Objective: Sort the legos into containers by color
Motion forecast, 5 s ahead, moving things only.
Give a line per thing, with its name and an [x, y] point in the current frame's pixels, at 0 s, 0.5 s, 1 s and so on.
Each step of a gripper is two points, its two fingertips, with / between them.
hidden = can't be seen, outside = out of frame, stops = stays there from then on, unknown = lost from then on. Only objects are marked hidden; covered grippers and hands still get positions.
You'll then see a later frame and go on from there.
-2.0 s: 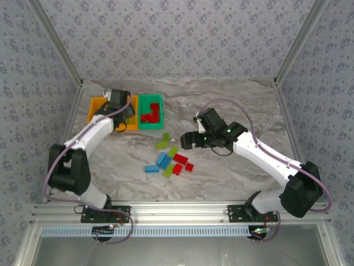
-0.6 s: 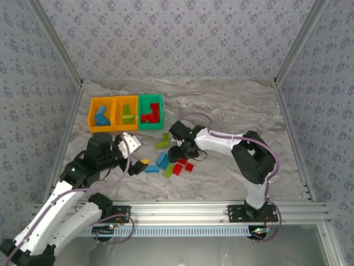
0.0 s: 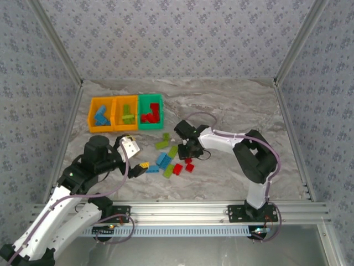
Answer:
long red lego brick: [186, 157] [163, 127] [150, 111] [146, 107] [146, 108] [147, 110] [147, 110] [147, 110] [147, 110] [147, 110] hidden
robot's left gripper: [137, 142]/[148, 162] [126, 134]/[143, 149] [115, 131]/[135, 142] [115, 132]/[135, 142] [115, 132]/[135, 137] [151, 138]/[168, 138] [161, 135]/[171, 135] [160, 127]/[165, 127] [122, 103]/[127, 101] [123, 104]/[132, 100] [138, 109]/[150, 112]
robot's right gripper: [183, 156]/[190, 155] [172, 127]/[177, 126] [146, 103]/[151, 101] [144, 99]/[153, 96] [161, 108]/[175, 101] [188, 143]/[208, 140] [200, 156]/[220, 156] [200, 155]/[219, 157] [194, 149]/[214, 151] [191, 148]/[210, 150] [184, 160]/[203, 159]

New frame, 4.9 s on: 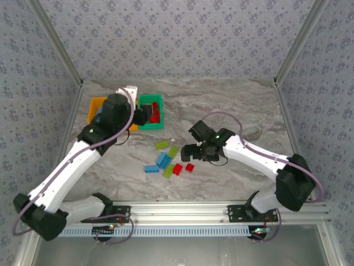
small red lego brick: [189, 167] hidden hidden hidden hidden hidden [155, 104] stops
robot's left gripper: [137, 104]/[149, 106] [140, 126]/[156, 142] [141, 128]/[156, 145] [142, 129]/[156, 147] [130, 123]/[148, 138] [119, 120]/[140, 131] [120, 122]/[141, 131] [145, 141]/[162, 144] [150, 146]/[169, 149] [152, 145]/[168, 146] [152, 143]/[164, 143]
robot's right gripper: [186, 158]/[205, 157] [183, 170]/[195, 169] [186, 167]/[194, 166] [189, 161]/[196, 160] [162, 127]/[168, 126] [154, 109]/[161, 107] [154, 108]/[163, 105] [186, 136]/[203, 132] [196, 146]/[214, 143] stops

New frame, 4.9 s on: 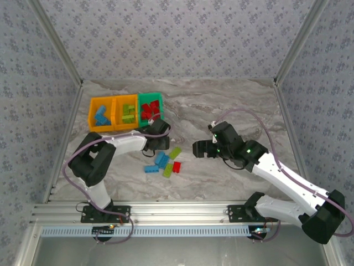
green lego brick: [175, 153] [175, 153] [175, 153] [175, 153] [175, 153] hidden hidden hidden hidden hidden [128, 112]
robot's left gripper: [152, 143]/[164, 143] [128, 116]/[141, 113] [117, 103]/[134, 98] [151, 109]/[167, 113] [169, 146]/[181, 155] [171, 151]/[179, 157] [170, 149]/[175, 152] [136, 109]/[142, 109] [121, 106]/[131, 105] [147, 128]/[159, 131] [155, 155]/[165, 157]
robot's right gripper: [196, 147]/[214, 146] [187, 149]/[205, 146] [185, 150]/[203, 147] [188, 146]/[207, 144] [197, 146]/[216, 146] [197, 149]/[215, 149] [194, 154]/[212, 154] [195, 153]/[212, 153] [196, 152]/[213, 152] [195, 148]/[212, 149] [194, 149]/[211, 150]

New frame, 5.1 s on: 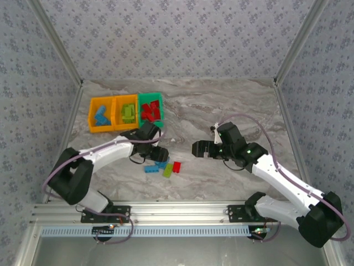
blue lego brick: [159, 158] [157, 158] [154, 154] hidden [101, 109] hidden [96, 111] stops
medium red lego brick: [176, 167] [176, 167] [176, 167] [176, 167] [176, 167] [176, 167] [176, 167] [167, 148] [157, 127] [149, 111] [149, 114]
robot's left gripper: [155, 155]/[165, 157] [155, 152]/[160, 153] [156, 154]/[159, 154] [121, 123]/[126, 122] [92, 108]/[97, 106] [98, 107]/[106, 103] [126, 120]/[142, 125] [128, 135]/[142, 145] [123, 132]/[138, 142] [116, 132]/[133, 140] [116, 132]/[133, 140]
robot's right gripper: [194, 149]/[211, 150] [195, 149]/[212, 150] [195, 149]/[212, 151] [182, 159]/[198, 156] [185, 156]/[202, 153] [186, 157]/[204, 155] [172, 170]/[188, 163] [173, 171]/[181, 165] [170, 150]/[177, 146] [149, 106]/[156, 103] [149, 110]/[159, 105]

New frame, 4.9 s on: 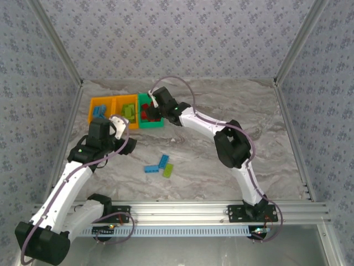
blue lego brick: [152, 169] hidden hidden hidden hidden hidden hidden [107, 111] stops
robot's left gripper: [116, 132]/[133, 140] [145, 152]/[155, 168] [151, 163]/[155, 178] [153, 168]/[154, 171] [145, 143]/[148, 146] [99, 113]/[103, 113] [100, 105]/[106, 104] [120, 104]/[125, 103] [163, 149]/[170, 151] [163, 157]/[170, 158] [158, 142]/[163, 143]
robot's right gripper: [149, 111]/[159, 106] [175, 115]/[194, 106] [197, 129]/[216, 123] [197, 135]/[216, 128] [196, 138]/[214, 131] [183, 148]/[201, 140] [187, 146]/[205, 139] [186, 147]/[205, 140] [189, 152]/[208, 147] [191, 153]/[210, 148] [192, 154]/[210, 149]

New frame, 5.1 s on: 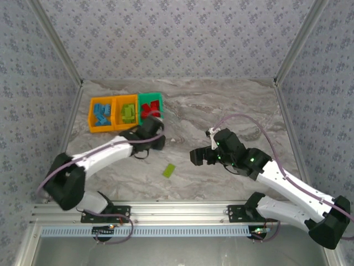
blue lego brick: hidden [103, 110] [102, 111] hidden [100, 117] stops
green lego brick: [169, 171] [169, 171] [169, 171] [169, 171] hidden hidden hidden [132, 116] [127, 121] [124, 125] [124, 125]
robot's left gripper: [156, 140]/[161, 140] [104, 108]/[109, 107] [96, 103]/[102, 101] [101, 102]/[110, 99] [123, 135]/[133, 144] [130, 152]/[136, 166] [127, 147]/[135, 160] [112, 127]/[128, 135] [108, 129]/[130, 139] [108, 130]/[129, 133] [112, 141]/[131, 136]
robot's right gripper: [192, 154]/[210, 149] [193, 153]/[211, 149] [193, 157]/[211, 153] [181, 163]/[199, 159] [164, 176]/[179, 164] [166, 178]/[176, 166] [160, 168]/[168, 159] [133, 123]/[142, 115] [126, 120]/[135, 110] [141, 125]/[152, 114] [169, 132]/[184, 122]

